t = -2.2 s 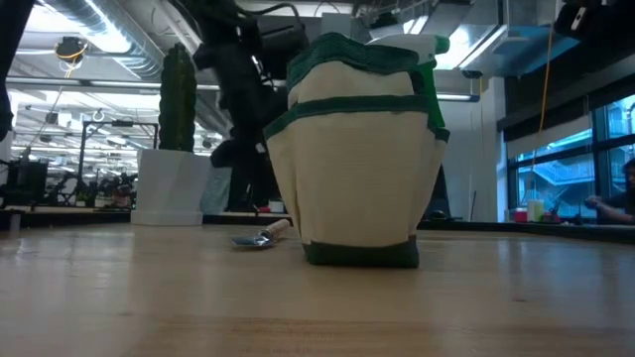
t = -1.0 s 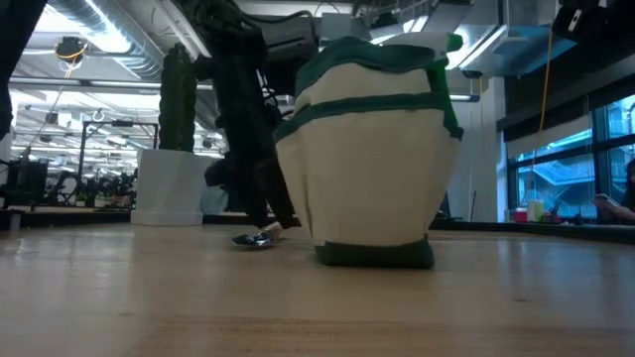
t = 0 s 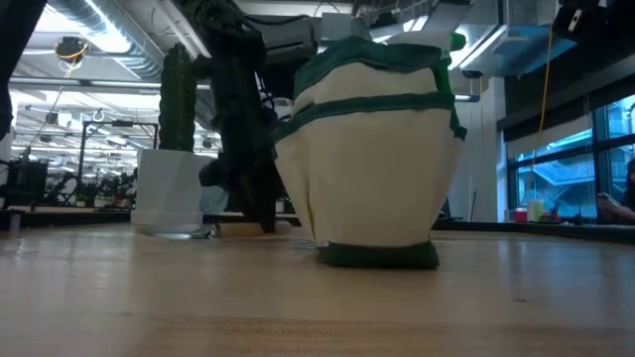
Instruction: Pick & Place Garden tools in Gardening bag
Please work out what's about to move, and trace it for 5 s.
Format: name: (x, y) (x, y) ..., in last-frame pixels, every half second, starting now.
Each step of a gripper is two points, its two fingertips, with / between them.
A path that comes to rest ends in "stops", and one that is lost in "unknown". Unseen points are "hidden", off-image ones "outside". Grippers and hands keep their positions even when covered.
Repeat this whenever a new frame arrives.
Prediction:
metal trowel with wooden handle: (214, 231) (228, 180) (313, 64) (363, 18) hidden hidden hidden hidden hidden hidden hidden
robot's left gripper: (266, 233)/(270, 233) (273, 182)/(277, 181) (332, 44)/(335, 38) outside (418, 30)/(422, 23) (384, 55)/(390, 50) (371, 68)/(378, 64) (387, 66)/(403, 53) outside outside outside

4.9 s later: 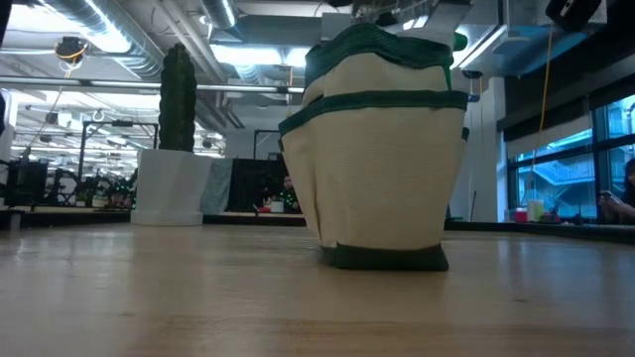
robot's left gripper: outside outside outside outside outside (383, 2)/outside (383, 7)/outside (382, 9)/outside (384, 5)/outside (385, 4)/outside (386, 12)/outside
robot's right gripper: outside outside outside outside outside outside outside outside outside (565, 18)/(564, 18) (535, 37)/(535, 37)

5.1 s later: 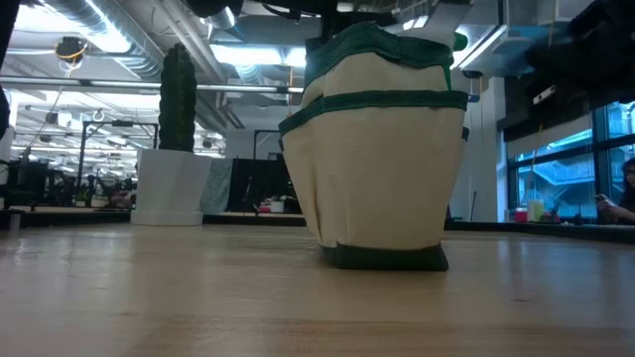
robot's left gripper: (386, 12)/outside (387, 16)/outside (395, 4)/outside outside outside outside outside (189, 21)/(189, 21) (172, 35)/(172, 35) (157, 71)/(157, 71) (155, 95)/(154, 95)
robot's right gripper: (529, 46)/(528, 47) (521, 68)/(520, 69) (500, 86)/(500, 86) stops

